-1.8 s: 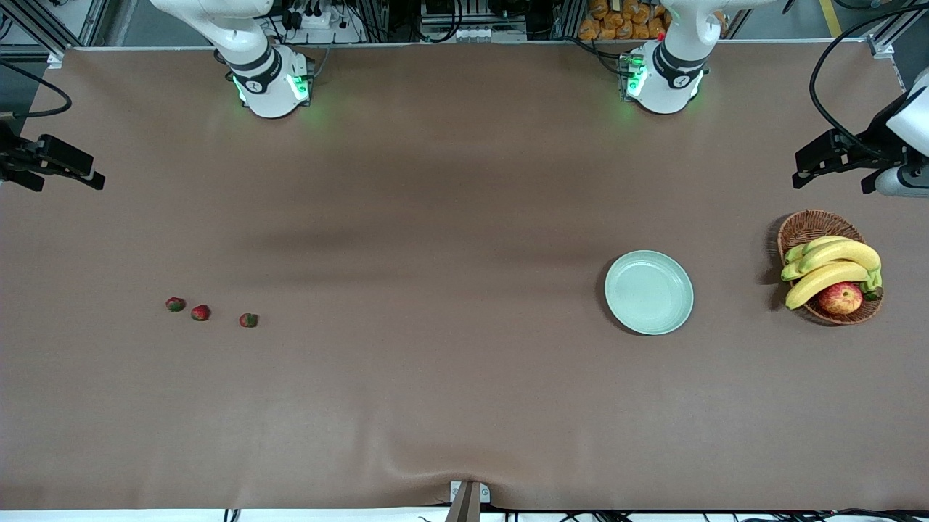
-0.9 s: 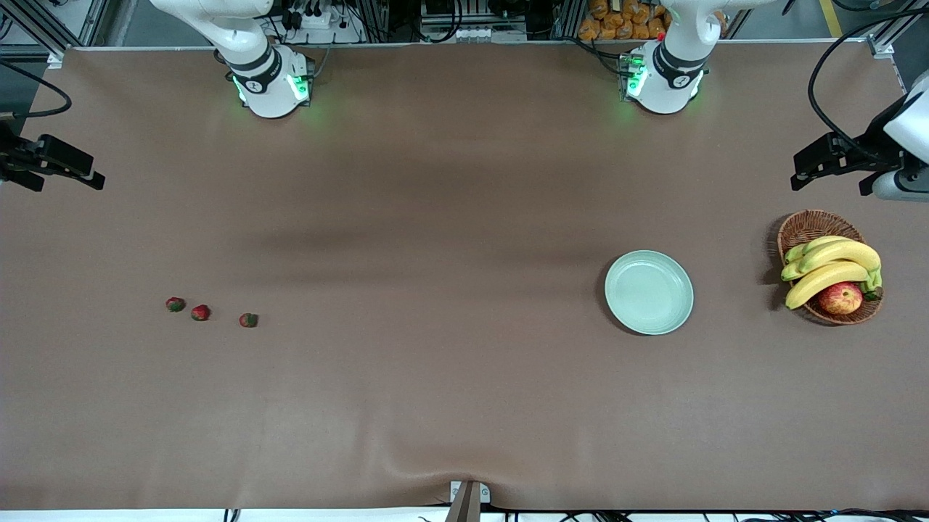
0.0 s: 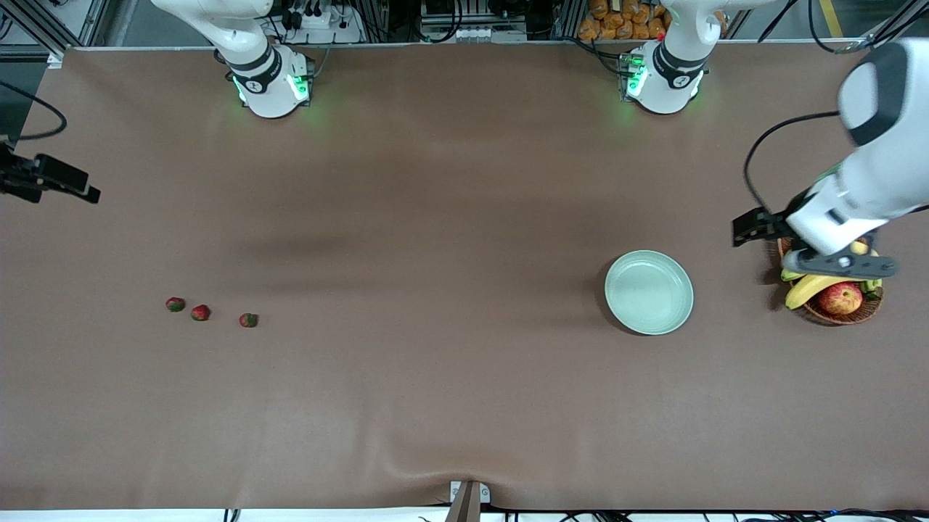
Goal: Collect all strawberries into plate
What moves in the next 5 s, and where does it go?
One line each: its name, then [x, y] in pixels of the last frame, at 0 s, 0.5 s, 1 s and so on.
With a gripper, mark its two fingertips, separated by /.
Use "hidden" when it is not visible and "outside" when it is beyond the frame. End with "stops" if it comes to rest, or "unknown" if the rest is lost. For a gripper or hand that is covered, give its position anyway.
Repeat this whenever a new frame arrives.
robot's left gripper: [735, 243]/[788, 248] [684, 277]/[728, 280] [672, 296]/[710, 296] [680, 294]/[718, 292] [680, 294]/[718, 293] [684, 296]/[698, 295] [666, 293]/[667, 293] [644, 294]/[667, 289] [630, 295]/[667, 288] stops
robot's right gripper: [45, 199]/[99, 199] [63, 232]/[114, 233] [115, 280]/[161, 284] [181, 313]/[220, 323] [210, 318]/[245, 333] [231, 314]/[263, 331] [225, 312]/[256, 328] [225, 312]/[257, 328] [233, 312]/[259, 325] [242, 316]/[253, 321] [238, 323]/[249, 329]

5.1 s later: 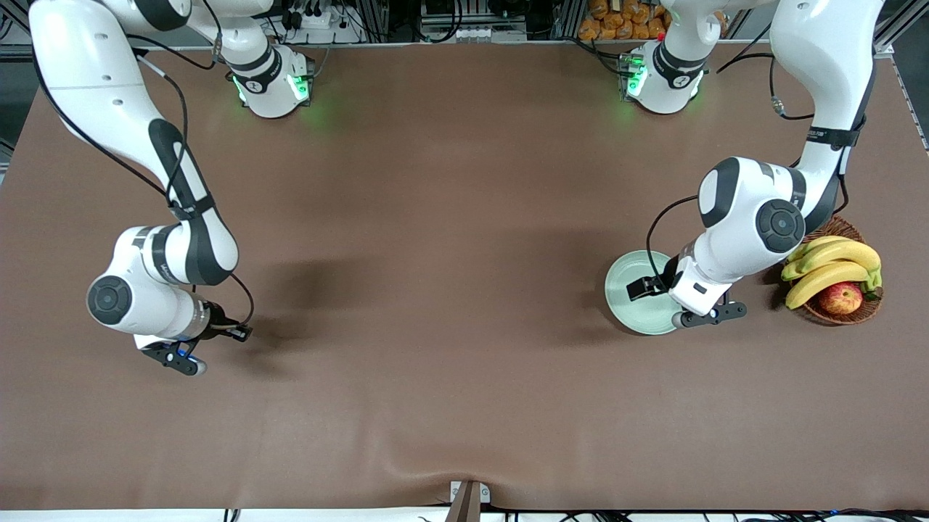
red strawberry: hidden hidden [376, 309] hidden hidden hidden [469, 283] [469, 283] hidden hidden hidden
robot's left gripper: [632, 298]/[671, 291] [633, 299]/[671, 291] [635, 298]/[673, 291] [636, 294]/[674, 287] [630, 293]/[667, 283] [613, 288]/[650, 275] [569, 275]/[606, 263] [501, 268]/[543, 266] [460, 268]/[499, 274] [448, 274]/[485, 279] [454, 279]/[484, 283]
robot's right gripper: [236, 326]/[248, 332] [253, 334]/[267, 338] [353, 313]/[368, 312] [443, 288]/[456, 283] [459, 285]/[472, 280] [459, 285]/[484, 275] [409, 305]/[450, 295] [303, 325]/[346, 326] [215, 332]/[257, 341] [173, 318]/[211, 329] [179, 307]/[215, 315]

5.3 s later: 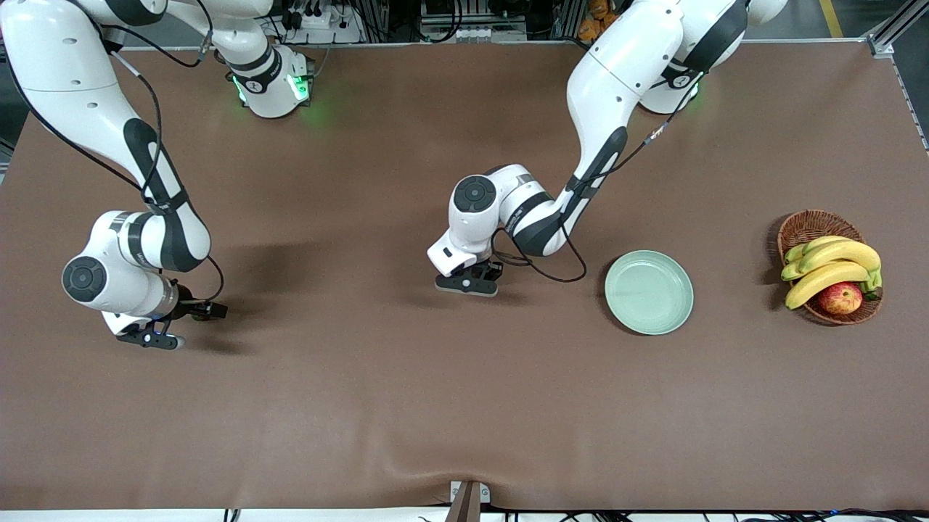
red strawberry: hidden hidden hidden [202, 313] [225, 327] hidden hidden hidden hidden hidden [470, 287]
robot's left gripper: [459, 281]/[478, 283] [466, 298]/[480, 299] [571, 300]/[585, 295] [643, 295]/[657, 291] [640, 294]/[656, 290] [643, 296]/[685, 285] [635, 290]/[681, 280] [626, 278]/[674, 270] [606, 261]/[655, 255] [586, 259]/[633, 253] [525, 274]/[571, 270]
robot's right gripper: [186, 307]/[222, 313] [180, 305]/[215, 312] [184, 305]/[214, 311] [197, 308]/[208, 310] [223, 323]/[235, 323] [336, 312]/[349, 307] [434, 285]/[445, 277] [457, 289]/[466, 282] [465, 285]/[474, 277] [451, 300]/[477, 280] [346, 340]/[388, 322]

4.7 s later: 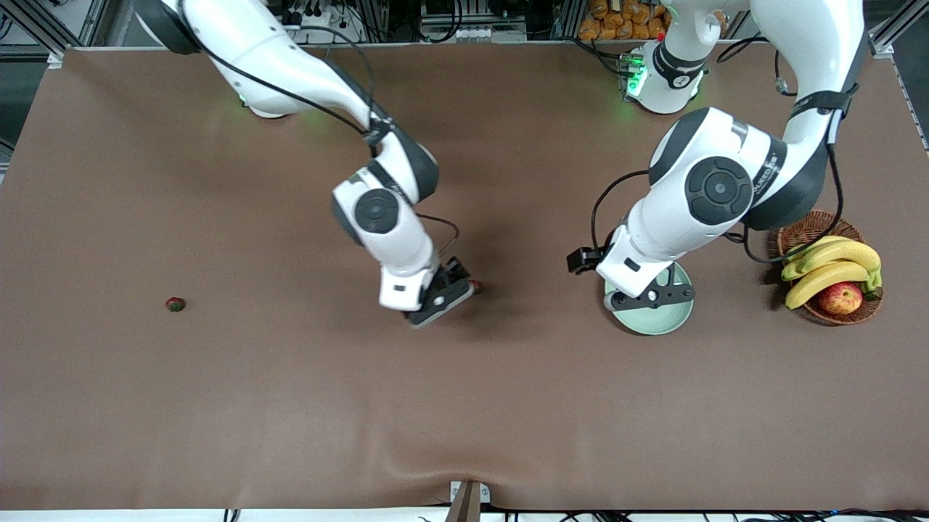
robot's left gripper: [577, 270]/[624, 264] [493, 274]/[537, 273] [457, 283]/[497, 283] [456, 293]/[493, 291] [457, 293]/[487, 290] [462, 294]/[476, 293] [458, 294]/[471, 293] [494, 322]/[509, 319] [571, 329]/[586, 327] [630, 316]/[644, 316] [642, 313]/[655, 313]
robot's right gripper: [423, 314]/[458, 291] [289, 355]/[332, 343] [211, 350]/[252, 348] [166, 328]/[204, 333] [150, 315]/[190, 317] [137, 312]/[177, 308] [145, 316]/[185, 309] [146, 309]/[183, 300] [150, 309]/[187, 300] [153, 310]/[189, 301] [168, 308]/[180, 305]

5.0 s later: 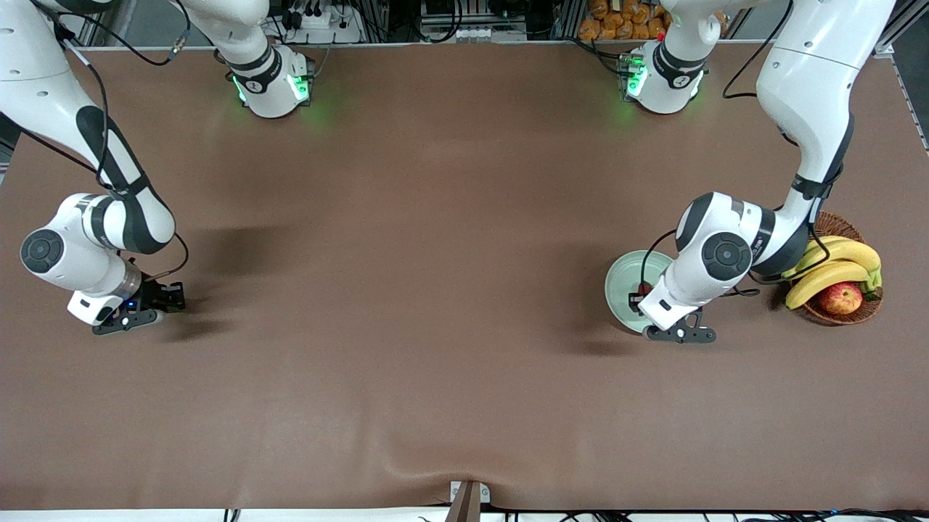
robot's left gripper: [642, 313]/[655, 314] [633, 317]/[670, 318] [631, 305]/[676, 308] [637, 294]/[685, 296] [643, 281]/[692, 282] [653, 274]/[703, 273] [646, 256]/[696, 255] [550, 266]/[594, 268] [481, 278]/[523, 279] [452, 288]/[482, 288] [453, 296]/[477, 294]
robot's right gripper: [168, 308]/[180, 305] [176, 324]/[189, 319] [264, 334]/[276, 325] [376, 323]/[385, 311] [444, 313]/[449, 301] [466, 301]/[471, 290] [459, 317]/[474, 289] [358, 362]/[390, 329] [238, 371]/[282, 344] [186, 327]/[237, 302] [149, 279]/[202, 263]

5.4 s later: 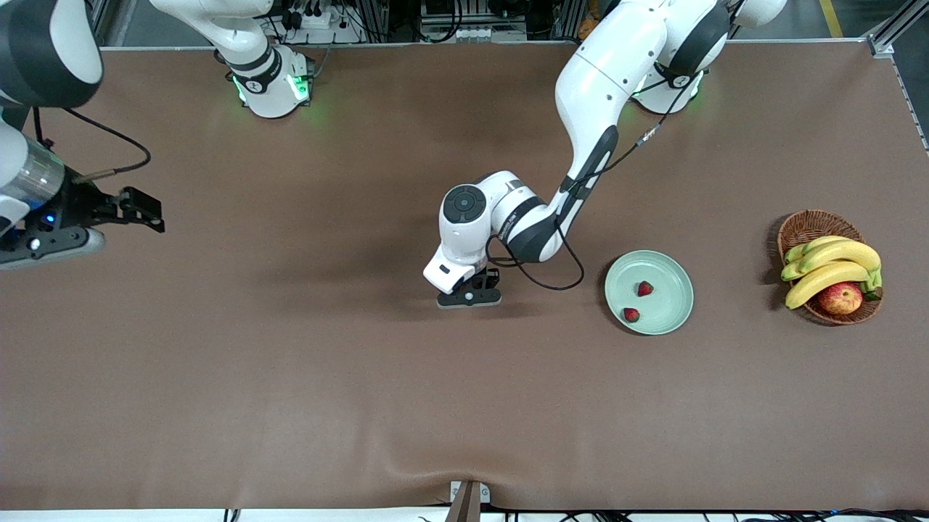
robot's left gripper: [455, 296]/[475, 295] [458, 296]/[475, 295] [460, 296]/[473, 295] [479, 309]/[493, 306] [582, 315]/[598, 314] [654, 308]/[668, 308] [664, 311]/[687, 311] [649, 306]/[694, 306] [694, 270]/[749, 266] [746, 208]/[806, 202] [784, 179]/[846, 177]
robot's right gripper: [107, 241]/[162, 228] [72, 204]/[125, 196] [64, 192]/[119, 188] [41, 189]/[99, 187] [35, 189]/[95, 186] [35, 185]/[94, 187] stops

